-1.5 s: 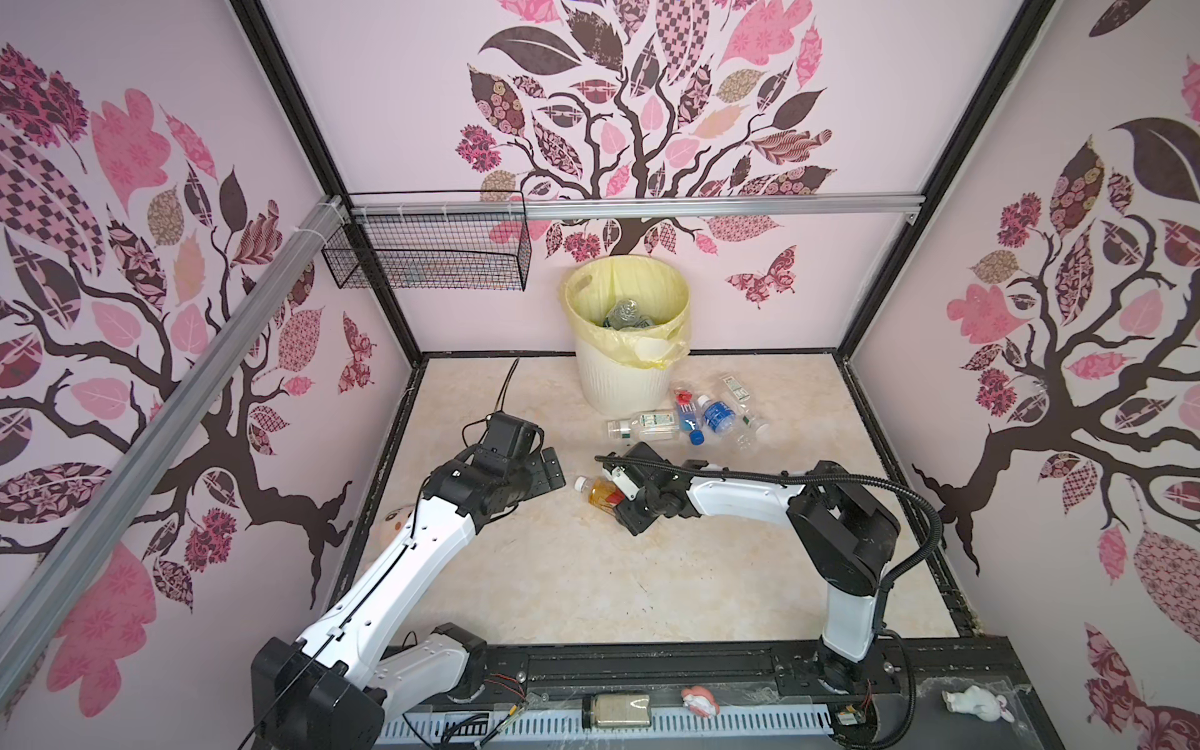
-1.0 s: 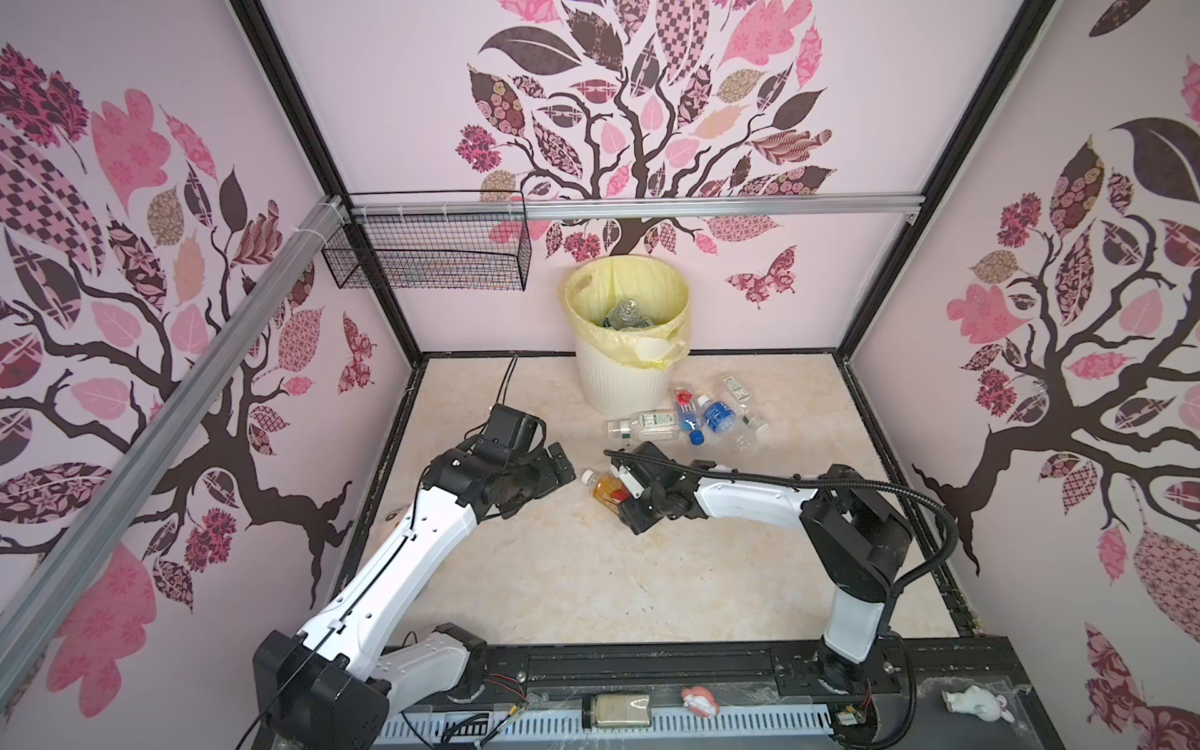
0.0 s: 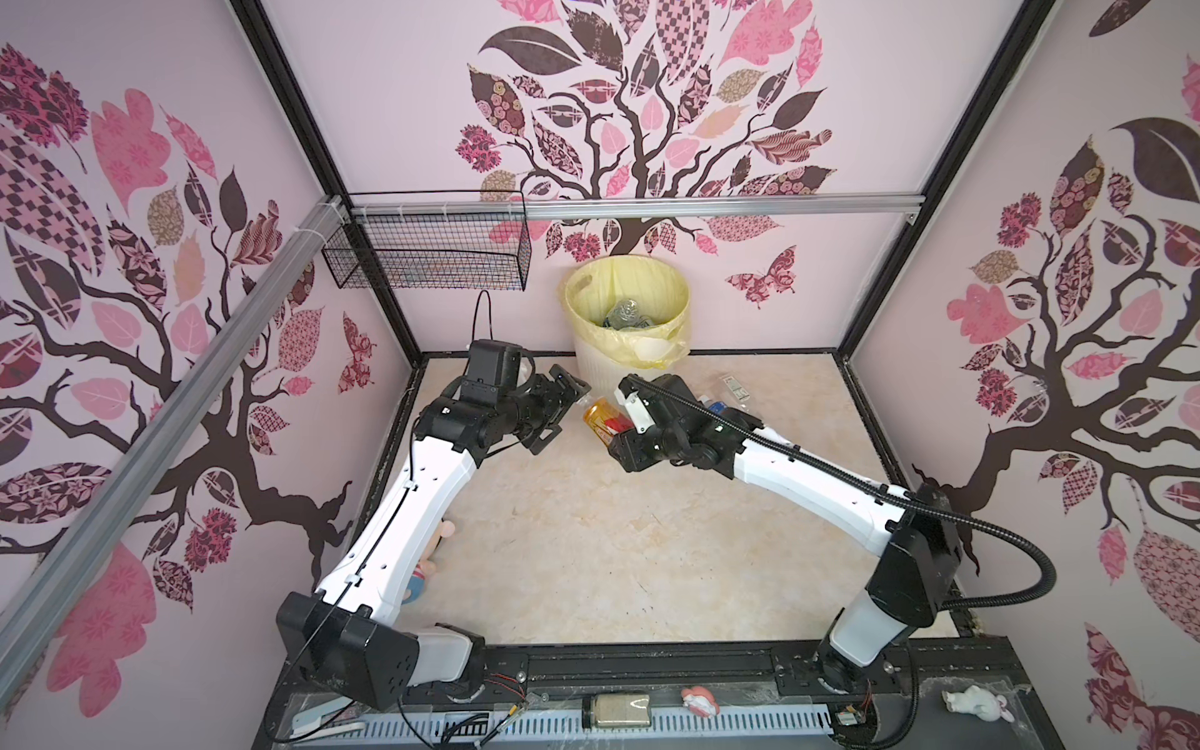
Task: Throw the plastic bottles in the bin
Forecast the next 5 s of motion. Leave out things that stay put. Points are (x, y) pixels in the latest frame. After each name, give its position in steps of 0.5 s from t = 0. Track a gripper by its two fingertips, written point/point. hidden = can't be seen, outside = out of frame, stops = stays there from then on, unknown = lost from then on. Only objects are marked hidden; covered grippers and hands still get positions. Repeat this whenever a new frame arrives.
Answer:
amber bottle with red label: (607, 424) (605, 416) (602, 409) (591, 399) (582, 330) (585, 261) (595, 209) (611, 236) (632, 311) hidden hidden
robot's left gripper: (561, 427)/(590, 388) (575, 405)/(600, 371) (594, 402)/(608, 384) (580, 395)/(594, 377) (568, 329)/(584, 311) (566, 245)/(587, 234) (578, 198)/(601, 191) (593, 193)/(613, 185) (623, 268)/(658, 252) (613, 250)/(649, 232) (583, 260)/(621, 237)
robot's right gripper: (610, 451)/(634, 440) (597, 427)/(621, 417) (600, 428)/(624, 418) (598, 426)/(637, 412) (621, 380)/(667, 371) (642, 327)/(693, 327) (652, 312)/(705, 313) (670, 304)/(722, 309) (669, 308)/(720, 313) (665, 325)/(714, 331) (670, 357)/(718, 366)

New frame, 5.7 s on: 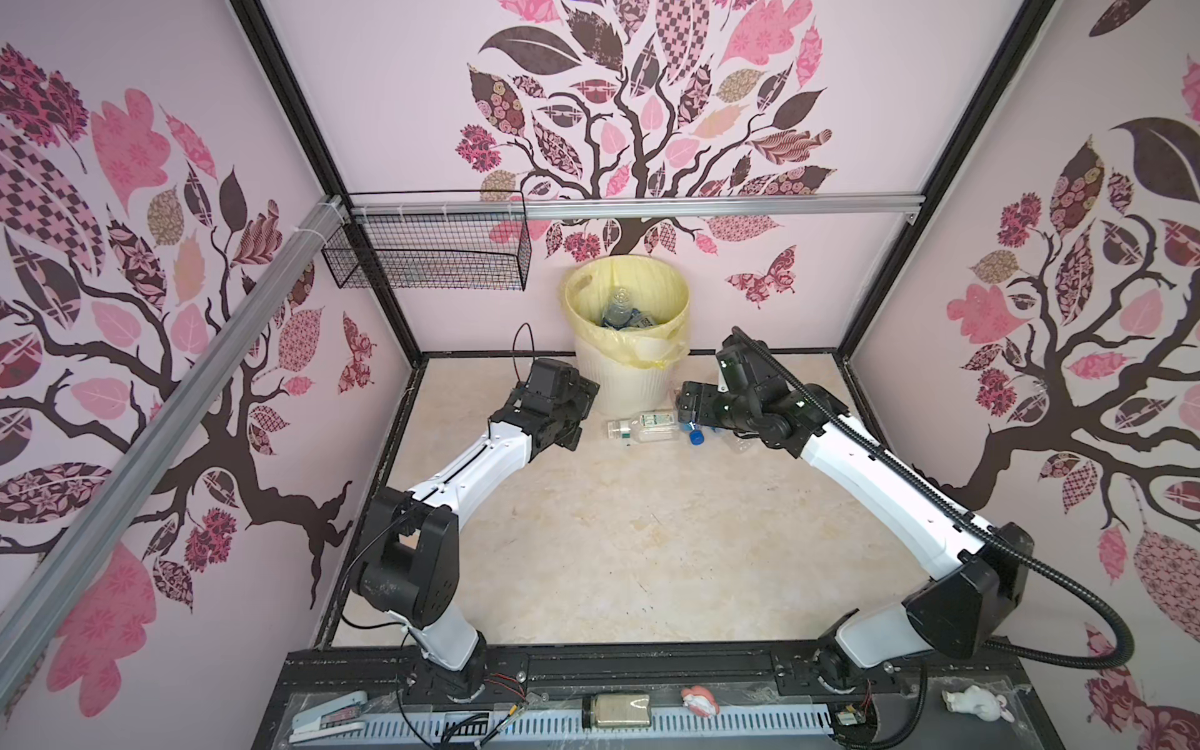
robot's left gripper: (581, 427)/(596, 386) (604, 452)/(609, 411) (614, 448)/(616, 415) (618, 440)/(619, 419) (620, 436)/(621, 420) (617, 433)/(619, 416) (627, 414)/(634, 398) (622, 416)/(635, 406) (623, 420)/(635, 409) (623, 421)/(635, 409) (613, 414)/(632, 393)
robot's right gripper: (678, 400)/(725, 407) (676, 416)/(723, 422) (677, 416)/(724, 420) (677, 417)/(724, 418) (677, 416)/(724, 418) (674, 417)/(720, 423) (678, 418)/(722, 421) (659, 432)/(699, 419) (646, 461)/(684, 442) (645, 459)/(670, 445) (642, 456)/(664, 444)

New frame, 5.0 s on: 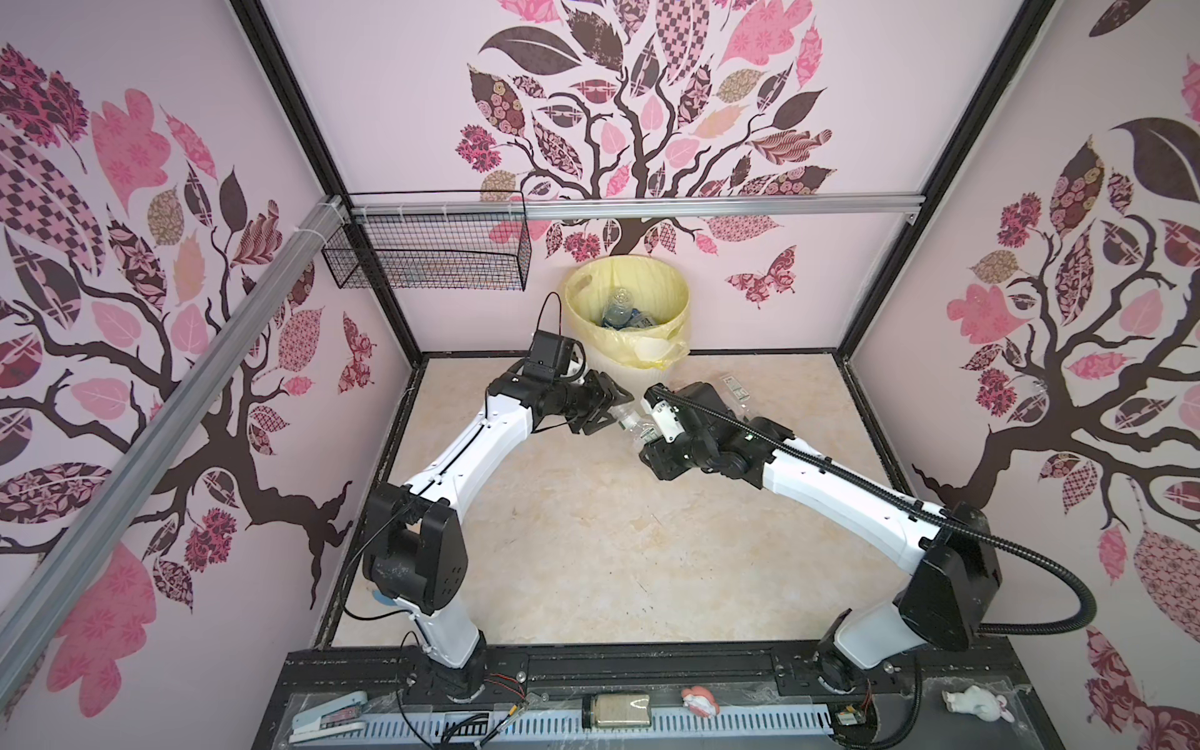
clear bottle with white label: (641, 431) (639, 392) (677, 253) (640, 288) (620, 304) stops
robot's left gripper: (615, 417)/(632, 398) (581, 355)/(608, 316) (573, 322)/(601, 283) (572, 323)/(601, 285) (569, 330)/(598, 291) (589, 348)/(621, 312) (609, 384)/(642, 351) (624, 400)/(658, 369) (627, 407)/(661, 377) stops
robot's right gripper: (642, 456)/(664, 444) (638, 418)/(662, 408) (660, 282)/(687, 279) (644, 246)/(672, 244) (646, 270)/(692, 270) (668, 295)/(718, 294) (706, 394)/(752, 392) (734, 390)/(777, 394) (725, 388)/(759, 391) stops

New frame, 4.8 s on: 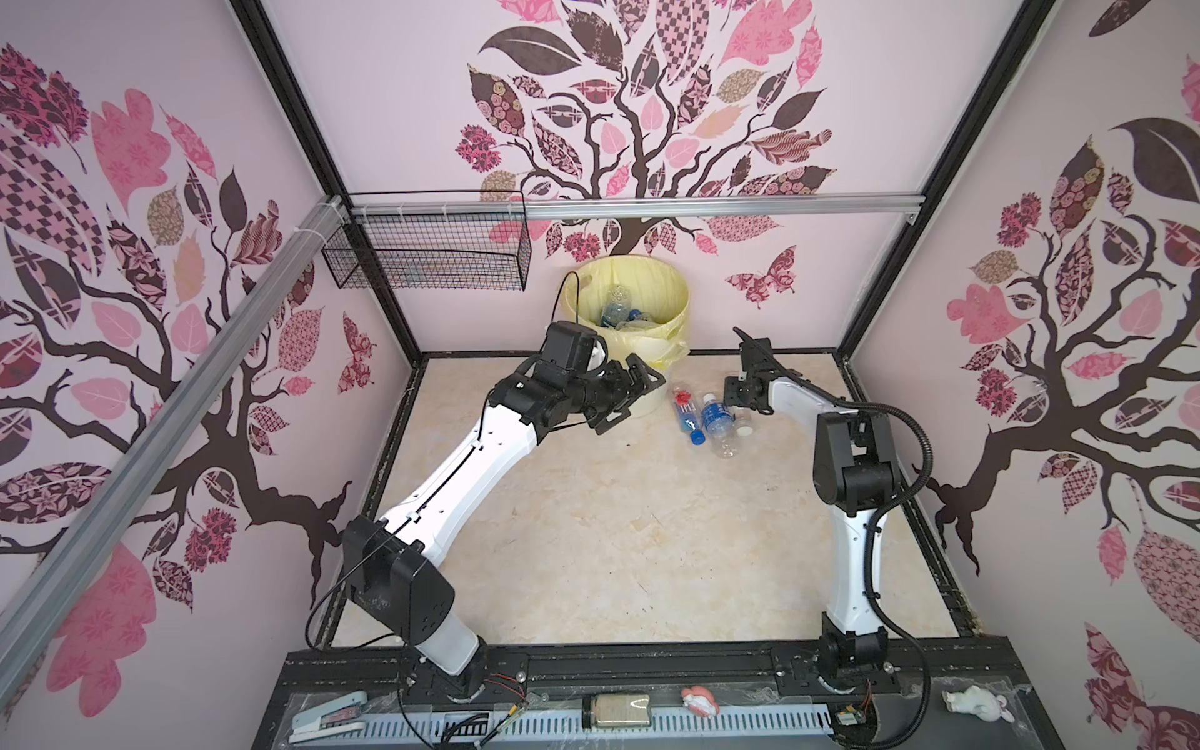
clear bottle with green neck band: (739, 405) (743, 409) (754, 408) (745, 393) (730, 375) (726, 364) (719, 359) (716, 354) (713, 351) (705, 344) (661, 282)
robot's left gripper: (631, 411)/(664, 381) (631, 412)/(664, 381) (631, 411)/(664, 380) (634, 409)/(668, 381) (653, 418)/(690, 399) (661, 409)/(697, 391) (685, 402)/(718, 386) (697, 394)/(722, 381) (706, 393)/(721, 384) (703, 387)/(716, 379) (662, 340)/(676, 330)
robot's right gripper: (729, 394)/(751, 395) (731, 396)/(753, 398) (742, 400)/(765, 402) (752, 372)/(775, 379) (726, 357)/(747, 367) (724, 345)/(742, 360) (716, 343)/(733, 358) (705, 336)/(723, 351) (700, 339)/(717, 354) (698, 329)/(723, 348) (702, 293)/(741, 315)

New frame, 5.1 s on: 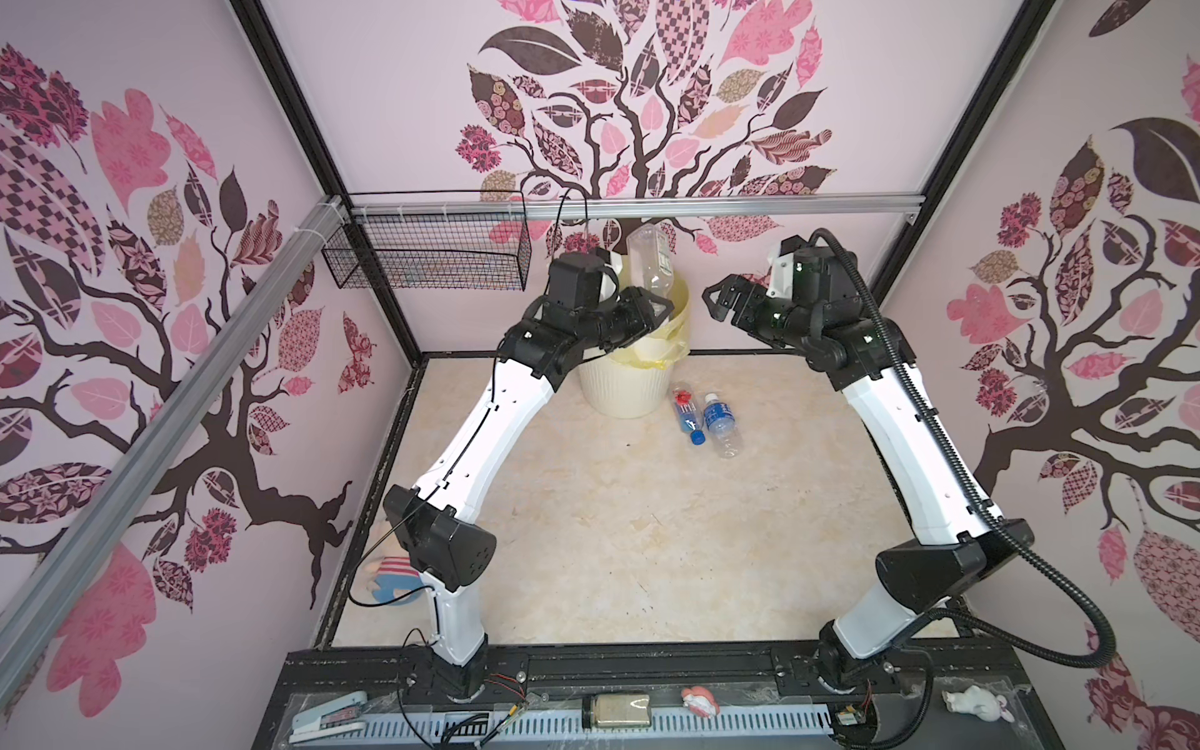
clear bottle with green neck band: (651, 266) (628, 217) (594, 163) (631, 260) (647, 296) stops
robot's left gripper: (655, 317)/(670, 307) (632, 270)/(649, 262) (610, 220)/(628, 212) (629, 293)/(660, 272) (622, 261)/(658, 235) (624, 309)/(662, 288) (645, 372)/(688, 365) (660, 426)/(704, 437) (655, 433)/(700, 448) stops
robot's right gripper: (703, 294)/(743, 314) (695, 283)/(738, 296) (679, 287)/(723, 296) (686, 288)/(730, 298) (685, 291)/(730, 301) (690, 319)/(736, 329) (709, 377)/(755, 385) (719, 402)/(762, 409) (710, 420)/(746, 425) (712, 433)/(741, 436) (715, 435)/(739, 438)

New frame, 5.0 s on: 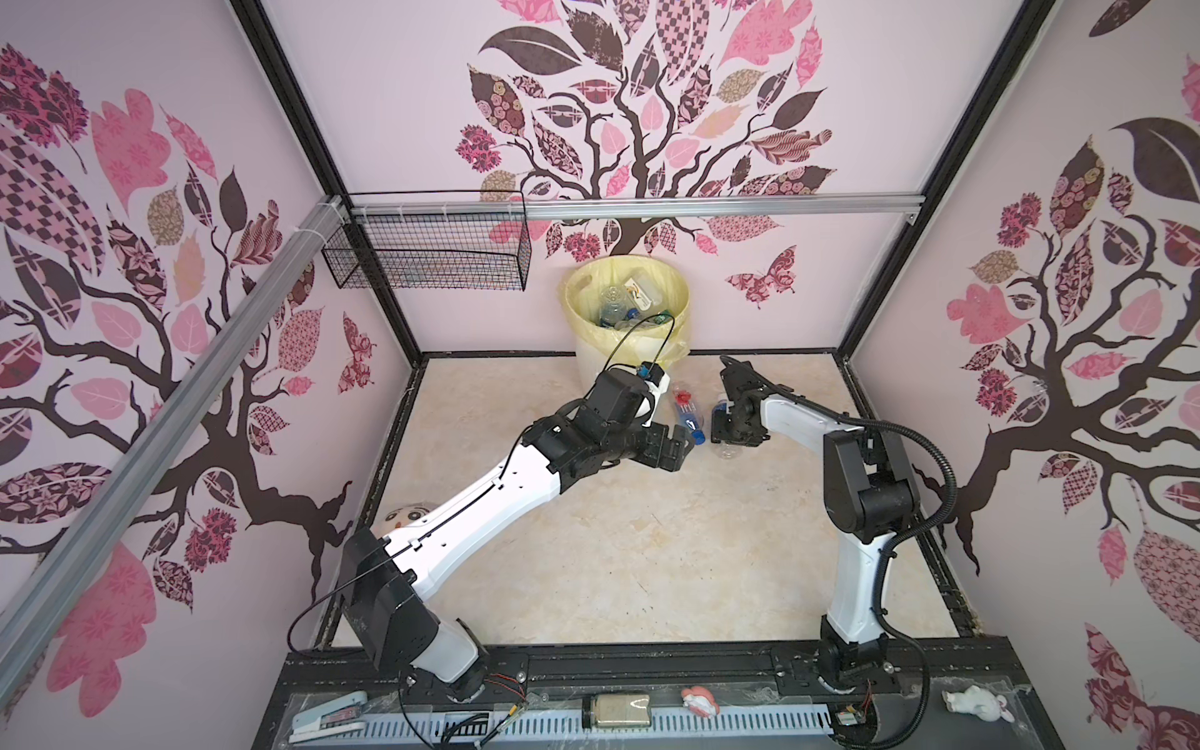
blue-label bottle with white cap: (724, 424) (730, 376) (741, 294) (724, 240) (731, 148) (668, 223) hidden hidden hidden (591, 307) (591, 307)
robot's left gripper: (648, 430)/(693, 445) (644, 411)/(693, 421) (635, 375)/(688, 378) (603, 305)/(661, 306) (598, 281)/(657, 289) (587, 276)/(647, 283) (575, 276)/(634, 280) (577, 281)/(636, 283) (586, 296)/(643, 294) (642, 331)/(696, 337) (656, 397)/(705, 409)
robot's right gripper: (715, 435)/(739, 438) (720, 399)/(744, 403) (723, 311)/(748, 318) (705, 266)/(728, 267) (707, 189)/(732, 185) (678, 195)/(704, 193) (634, 262)/(673, 262) (639, 262)/(679, 263) (658, 267)/(701, 269) (714, 312)/(759, 316) (704, 391)/(744, 396)

